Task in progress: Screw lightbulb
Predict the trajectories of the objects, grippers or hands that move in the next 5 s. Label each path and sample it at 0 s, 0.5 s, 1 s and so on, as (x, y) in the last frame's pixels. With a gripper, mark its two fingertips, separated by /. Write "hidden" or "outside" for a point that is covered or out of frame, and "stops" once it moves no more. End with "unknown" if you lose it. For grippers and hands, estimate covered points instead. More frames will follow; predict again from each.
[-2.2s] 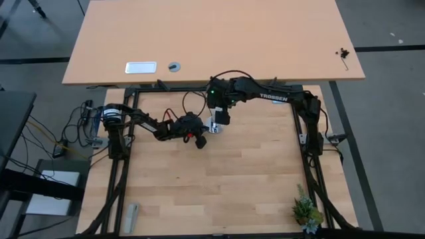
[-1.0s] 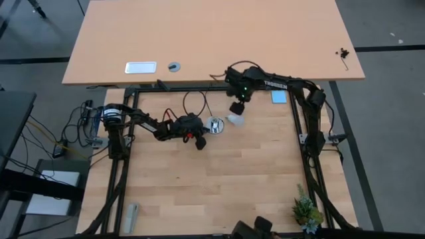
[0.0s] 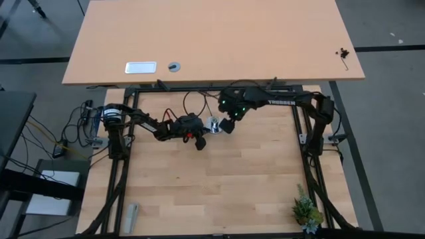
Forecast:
white lightbulb: (224, 123) (224, 124) (226, 123) (230, 120) (235, 118) (243, 113) hidden hidden hidden hidden hidden
robot's left gripper: (210, 129)/(210, 130) (210, 129)/(210, 130) (210, 129)/(210, 130) (210, 130)/(210, 130) (210, 129)/(210, 130) (210, 129)/(210, 130) (210, 129)/(210, 130) (211, 129)/(211, 129) (214, 129)/(215, 130) (217, 132)/(218, 137) (222, 137)/(223, 145)
robot's right gripper: (225, 127)/(231, 119) (229, 131)/(232, 127) (235, 125)/(237, 122) (229, 126)/(230, 124) (241, 118)/(242, 116) (236, 115)/(238, 110) (243, 112)/(243, 104) (245, 112)/(244, 107) (240, 122)/(240, 116) (232, 139)/(231, 133) (227, 142)/(227, 135)

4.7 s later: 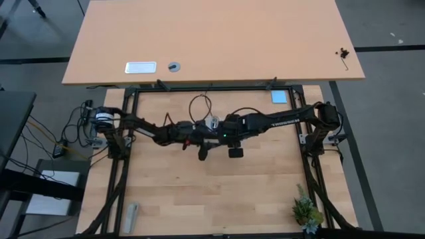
robot's left gripper: (220, 137)/(221, 144) (222, 136)/(223, 144) (222, 138)/(223, 146) (221, 137)/(223, 145) (223, 142)/(223, 150) (223, 141)/(224, 149) (224, 142)/(224, 146) (224, 141)/(225, 145) (224, 138)/(224, 141) (224, 134)/(224, 138) (224, 129)/(225, 132)
robot's right gripper: (228, 142)/(228, 136) (227, 142)/(227, 135) (228, 144)/(228, 138) (229, 150)/(229, 143) (225, 150)/(225, 143) (226, 149)/(225, 143) (226, 149)/(226, 142) (228, 149)/(227, 141) (234, 140)/(233, 132) (233, 133)/(233, 128) (239, 133)/(240, 130)

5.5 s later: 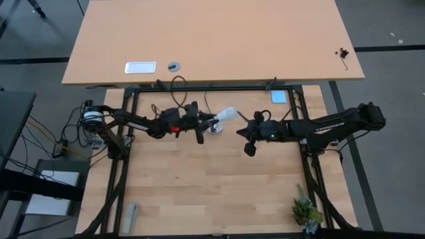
white lightbulb: (226, 115) (218, 109) (220, 111) (221, 109) (224, 108) (225, 108) (224, 108) (223, 107) stops
robot's left gripper: (218, 117)/(219, 120) (210, 111)/(210, 115) (212, 112)/(211, 117) (212, 111)/(211, 116) (215, 109)/(215, 114) (215, 111)/(215, 116) (213, 109)/(213, 114) stops
robot's right gripper: (237, 133)/(237, 132) (230, 122)/(230, 122) (230, 125)/(230, 121) (230, 125)/(229, 111) (220, 120)/(221, 101) (215, 119)/(216, 99) (215, 117)/(216, 98) (214, 117)/(216, 98) (214, 116)/(216, 97) stops

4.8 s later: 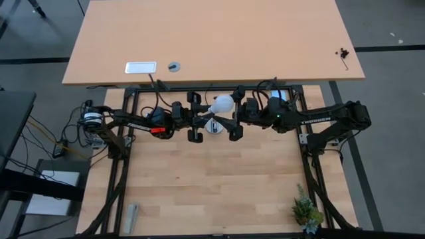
robot's left gripper: (212, 107)/(213, 112) (212, 108)/(213, 113) (212, 108)/(212, 113) (212, 106)/(212, 110) (213, 107)/(213, 112) (212, 108)/(212, 113) (217, 108)/(219, 116) (216, 109)/(218, 115) (205, 107)/(205, 107) stops
robot's right gripper: (213, 115)/(215, 97) (212, 113)/(215, 95) (212, 112)/(216, 95) (211, 114)/(215, 97) (212, 113)/(216, 97) (212, 113)/(215, 99) (214, 106)/(218, 93) (219, 102)/(223, 92) (217, 110)/(220, 103) (211, 113)/(214, 107) (210, 113)/(214, 108)

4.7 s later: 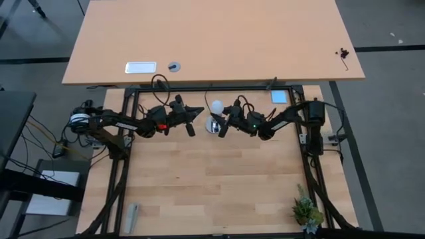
robot's left gripper: (204, 108)/(204, 108) (202, 102)/(202, 102) (209, 104)/(209, 104) (211, 106)/(211, 106) (212, 105)/(212, 105) (214, 107)/(214, 107) (216, 107)/(216, 107) stops

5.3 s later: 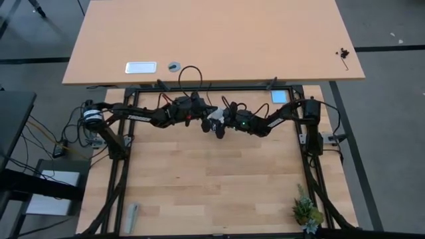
robot's left gripper: (217, 108)/(217, 108) (216, 108)/(216, 108) (216, 107)/(216, 107) (216, 107)/(216, 107) (216, 107)/(216, 107) (216, 107)/(216, 107) (215, 106)/(215, 106) (213, 102)/(213, 102) (212, 108)/(212, 108) (208, 113)/(208, 113) (204, 116)/(204, 117)
robot's right gripper: (209, 118)/(213, 111) (211, 121)/(217, 112) (217, 124)/(222, 113) (215, 113)/(219, 105) (218, 107)/(219, 106) stops

